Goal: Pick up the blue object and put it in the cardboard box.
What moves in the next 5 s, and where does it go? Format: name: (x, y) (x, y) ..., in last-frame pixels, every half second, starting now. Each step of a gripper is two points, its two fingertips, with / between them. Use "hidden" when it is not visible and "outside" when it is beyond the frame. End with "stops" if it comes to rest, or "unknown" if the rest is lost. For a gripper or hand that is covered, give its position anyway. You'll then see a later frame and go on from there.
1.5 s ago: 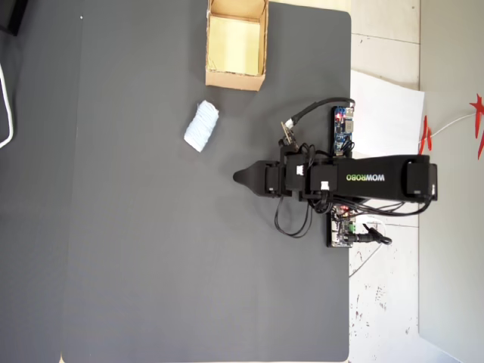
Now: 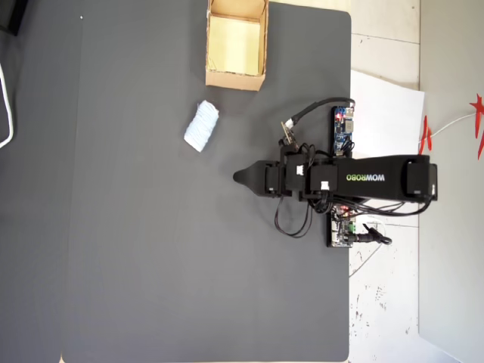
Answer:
light blue spool of string: (201, 126) (201, 126) (201, 126) (201, 126) (201, 126) (201, 126) (201, 126) (201, 126) (201, 121) (201, 116) (220, 73)
gripper: (238, 178)/(231, 175) (238, 178)/(231, 175) (238, 178)/(231, 174) (238, 179)/(230, 177) (237, 154)/(230, 155) (232, 144)/(223, 146) (209, 140)/(196, 137) (196, 122)/(181, 115) (184, 109)/(176, 104) (186, 102)/(183, 97) (209, 57)/(210, 51)

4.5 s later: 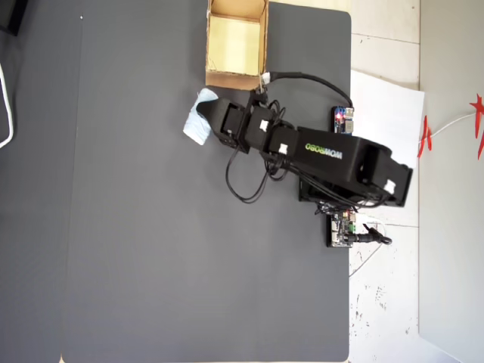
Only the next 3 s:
light blue spool of string: (201, 116) (220, 73) (230, 55) (233, 53) (234, 61) stops
gripper: (186, 102)/(183, 97) (209, 57)/(210, 51) (236, 32)/(235, 19) (231, 47)/(232, 34) (222, 144)/(224, 138) (229, 179)/(226, 175) (238, 179)/(230, 175)

